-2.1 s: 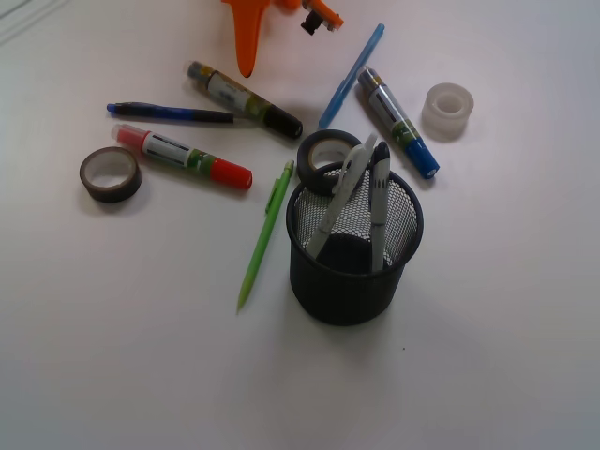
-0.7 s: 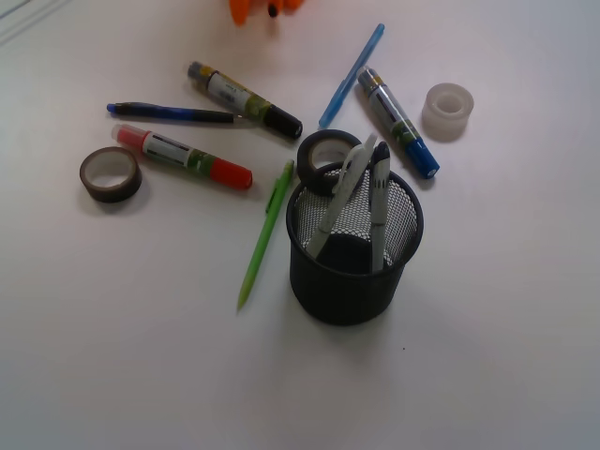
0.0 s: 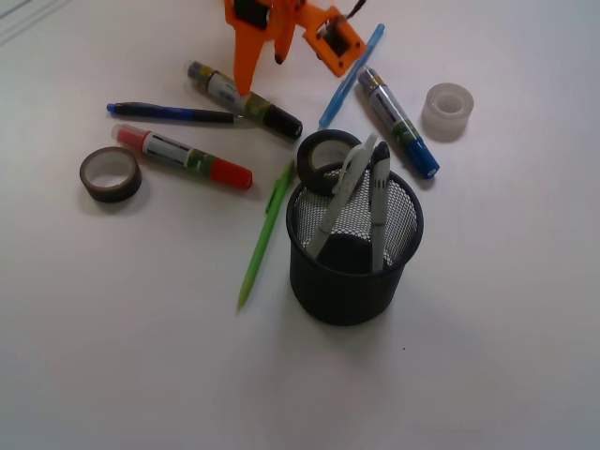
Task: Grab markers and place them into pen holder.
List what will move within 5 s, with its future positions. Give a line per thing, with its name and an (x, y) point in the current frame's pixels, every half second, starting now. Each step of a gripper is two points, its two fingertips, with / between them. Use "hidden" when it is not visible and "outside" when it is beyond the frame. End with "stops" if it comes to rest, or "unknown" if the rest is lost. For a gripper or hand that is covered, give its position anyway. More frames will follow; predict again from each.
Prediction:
black-capped marker: (245, 100) (245, 100) (250, 94) (262, 57) (302, 34) (382, 96) (368, 175) (344, 218) stops
white pen: (340, 199) (340, 199) (340, 199) (340, 199) (340, 199) (340, 199) (332, 209) (375, 256) stops
white pen with black clip: (379, 210) (379, 210) (379, 210) (379, 210) (379, 210) (379, 210) (347, 213) (332, 234) stops
gripper: (276, 62)/(251, 88) (280, 86)/(256, 114) (281, 100)/(274, 108) (289, 80)/(281, 87) (350, 14)/(330, 14) (407, 89)/(383, 94) (414, 142)/(372, 150) (411, 128)/(343, 131) (441, 60)/(386, 83) (461, 99)/(413, 118) (434, 120)/(390, 140)

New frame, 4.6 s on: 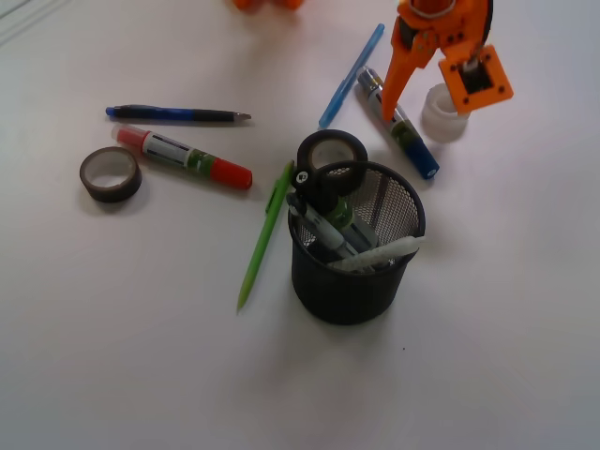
blue-capped marker: (398, 123) (398, 123) (398, 123) (398, 123) (398, 123) (402, 121) (403, 120) (415, 97) (432, 84) (437, 97) (441, 109)
gripper: (451, 107)/(404, 125) (444, 115)/(400, 135) (441, 123)/(396, 143) (456, 150)/(426, 167) (445, 155)/(416, 172) (448, 166)/(436, 172) (445, 167)/(437, 172) (456, 136)/(448, 141) (512, 86)/(504, 92) outside (514, 80)/(491, 85)

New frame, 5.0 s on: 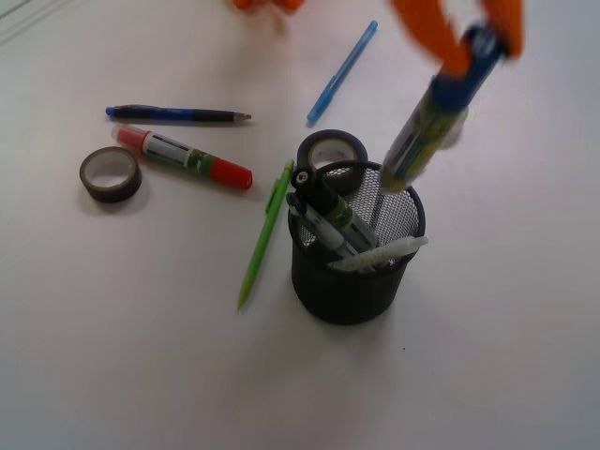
black-capped marker: (339, 217) (338, 217) (341, 209) (346, 199) (346, 199) (346, 199) (346, 199) (346, 199) (346, 199) (347, 201) (350, 212)
blue-capped marker: (441, 109) (395, 172) (365, 219) (349, 247) (349, 247) (349, 247) (349, 247) (349, 247) (349, 247) (347, 246) (338, 242)
red-capped marker: (183, 157) (183, 157) (183, 157) (183, 157) (183, 157) (183, 157) (186, 151) (192, 141) (290, 60) (381, 44) (376, 121)
white pen: (375, 255) (374, 254) (368, 259) (362, 265) (362, 265) (362, 265) (362, 265) (362, 265) (362, 265) (361, 265) (357, 264)
white pen with black clip: (330, 235) (329, 235) (327, 232) (324, 229) (324, 229) (324, 229) (324, 229) (324, 229) (324, 229) (324, 227) (325, 220)
gripper: (514, 80)/(491, 85) (445, 140)/(423, 144) (441, 141)/(360, 156) (204, 21)/(135, 10) (198, 71)/(150, 78) (211, 124)/(184, 148) (207, 143)/(183, 172) (205, 143)/(197, 153) (226, 54)/(209, 54) (409, 81)/(386, 86) (429, 164)/(409, 170)

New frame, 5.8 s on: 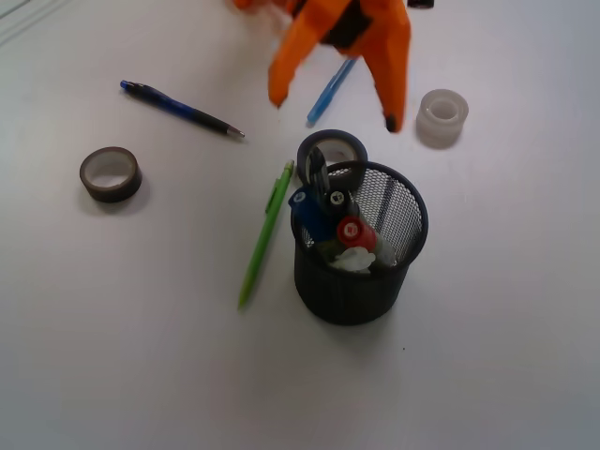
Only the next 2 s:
gripper: (400, 147)/(321, 147) (277, 54)/(269, 41) (261, 71)/(264, 58) (261, 83)/(260, 88) (261, 80)/(261, 80)

